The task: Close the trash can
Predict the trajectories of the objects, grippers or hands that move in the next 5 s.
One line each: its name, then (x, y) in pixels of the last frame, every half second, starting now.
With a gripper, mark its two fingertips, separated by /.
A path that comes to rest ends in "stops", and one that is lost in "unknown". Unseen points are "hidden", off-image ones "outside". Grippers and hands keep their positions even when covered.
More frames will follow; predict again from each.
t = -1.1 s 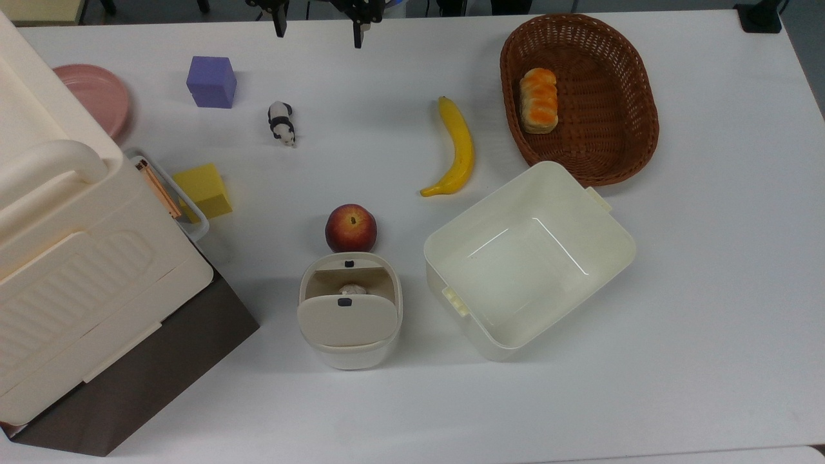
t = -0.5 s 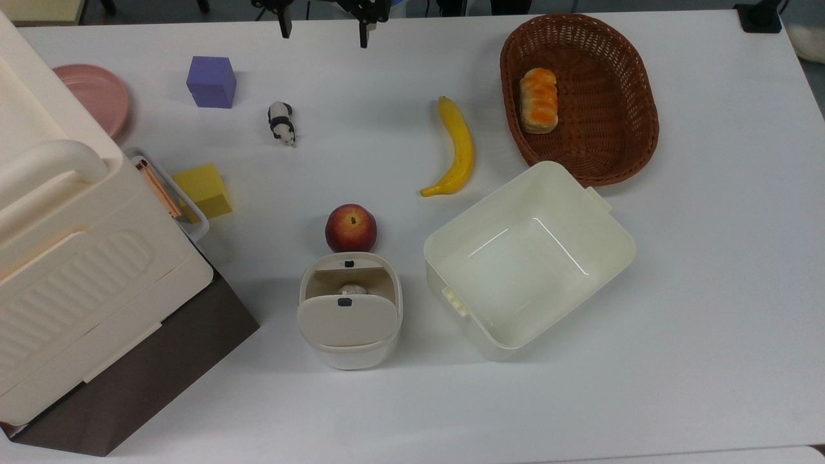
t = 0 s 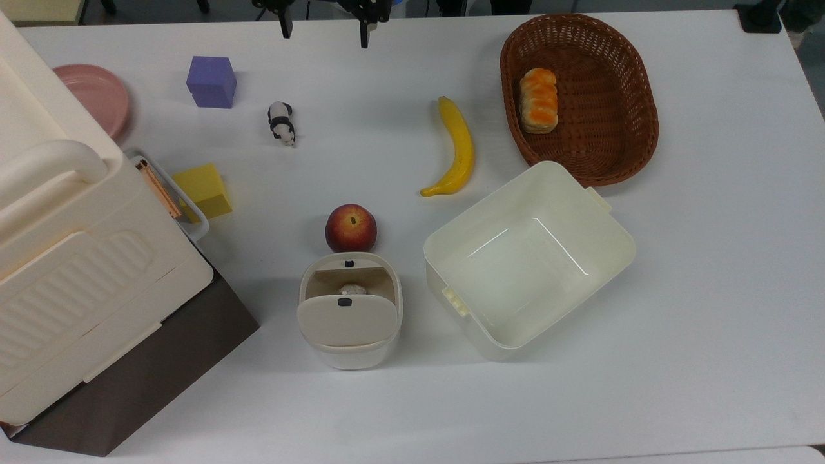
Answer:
gripper: (293, 36)/(363, 44) (317, 48)/(341, 50) (320, 55)/(334, 57) (314, 125)/(327, 127) (314, 189)/(315, 189) (314, 213)/(315, 213) (308, 262)/(309, 262) (310, 287)/(310, 287) (324, 297)/(325, 297) (330, 307)/(331, 307) (338, 308)/(338, 308)

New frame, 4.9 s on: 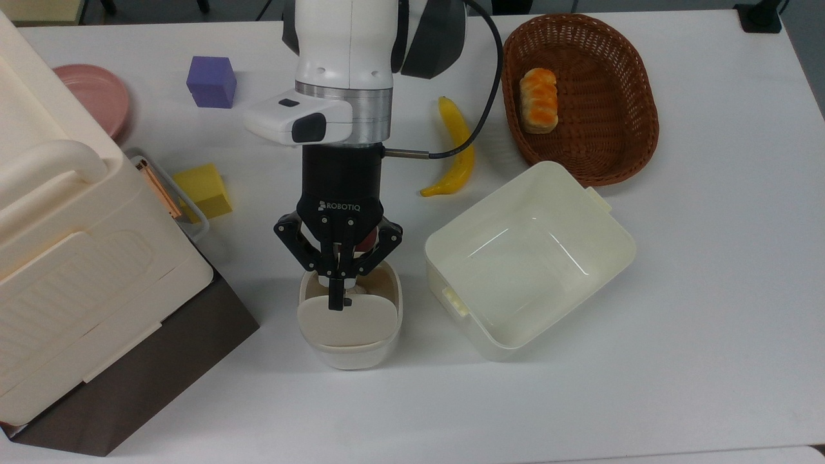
gripper: (335, 307)/(336, 308) (339, 312)/(340, 312) (342, 313)/(343, 313) (344, 310)/(344, 310) (335, 301)/(336, 301) (334, 297)/(335, 297) (333, 294)/(334, 294) (333, 293)/(334, 294) (331, 291)/(331, 291) (304, 164)/(321, 167) (301, 30)/(373, 37)

